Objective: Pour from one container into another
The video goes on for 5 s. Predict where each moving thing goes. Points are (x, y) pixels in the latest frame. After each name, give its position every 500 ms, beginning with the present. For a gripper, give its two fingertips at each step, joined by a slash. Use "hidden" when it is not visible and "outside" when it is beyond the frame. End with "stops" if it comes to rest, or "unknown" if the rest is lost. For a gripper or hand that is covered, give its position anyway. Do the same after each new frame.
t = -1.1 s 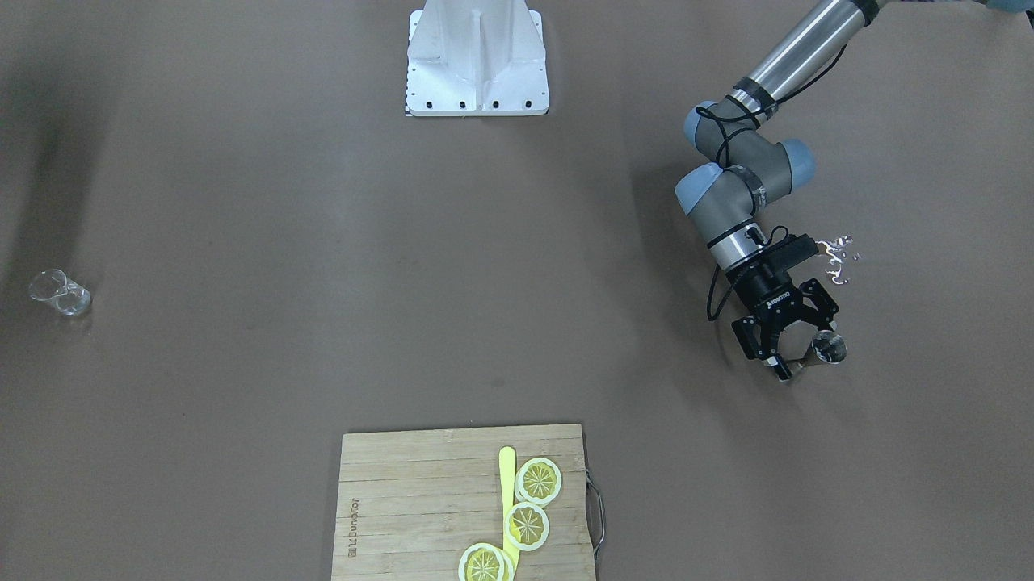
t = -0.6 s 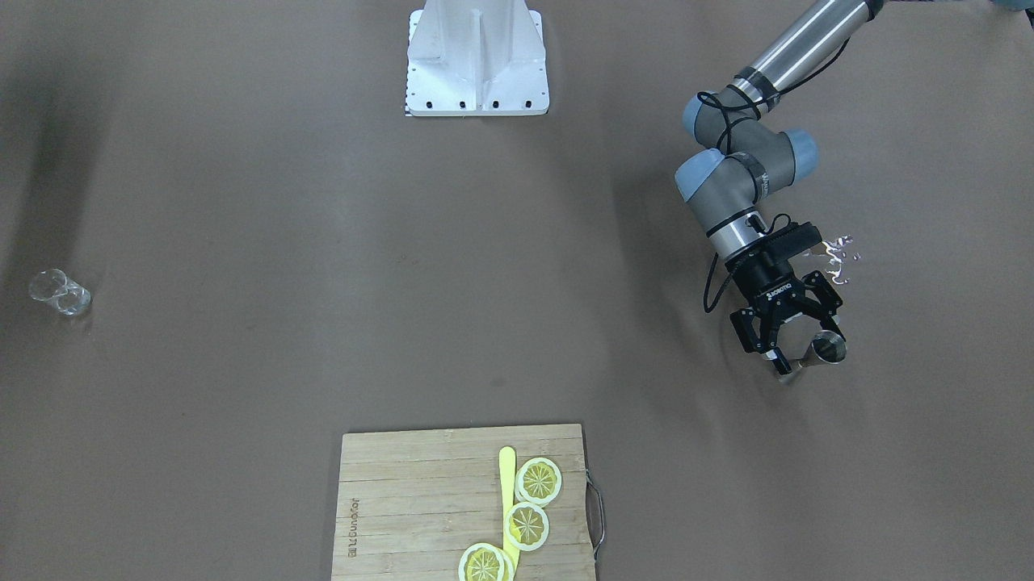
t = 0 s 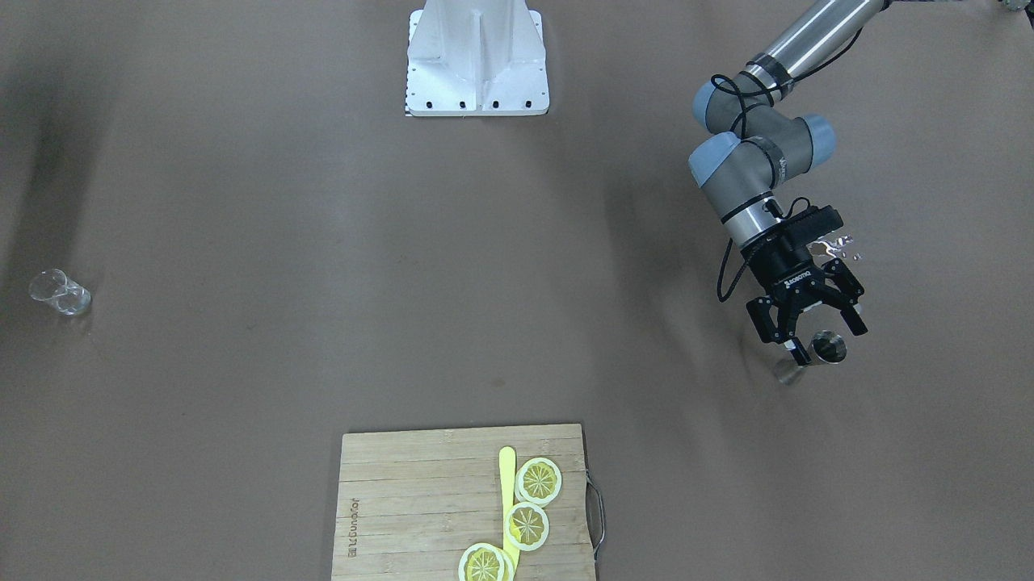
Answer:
robot's left gripper: (860, 335)/(809, 363) (864, 324)/(806, 352) (835, 306)/(768, 327) (783, 295)/(712, 302) (737, 290)/(670, 285) (736, 294)/(668, 287) (742, 296)/(675, 275) (816, 310)/(746, 284) (916, 311)/(844, 282) (981, 287)/(911, 262) (1031, 256)/(965, 242)

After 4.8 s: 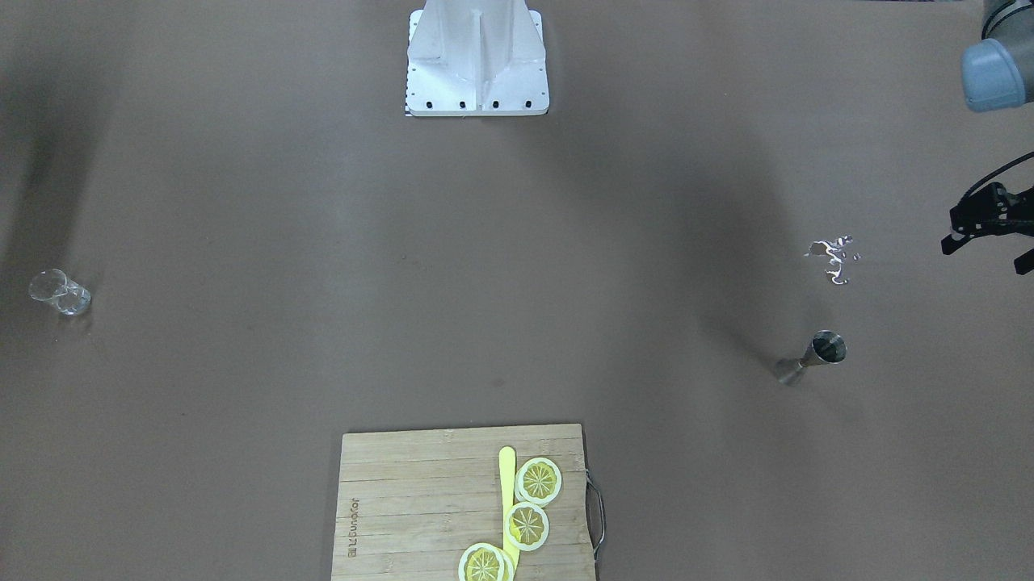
robot's left gripper: (1009, 268)/(942, 249) outside/(997, 220) outside outside stops

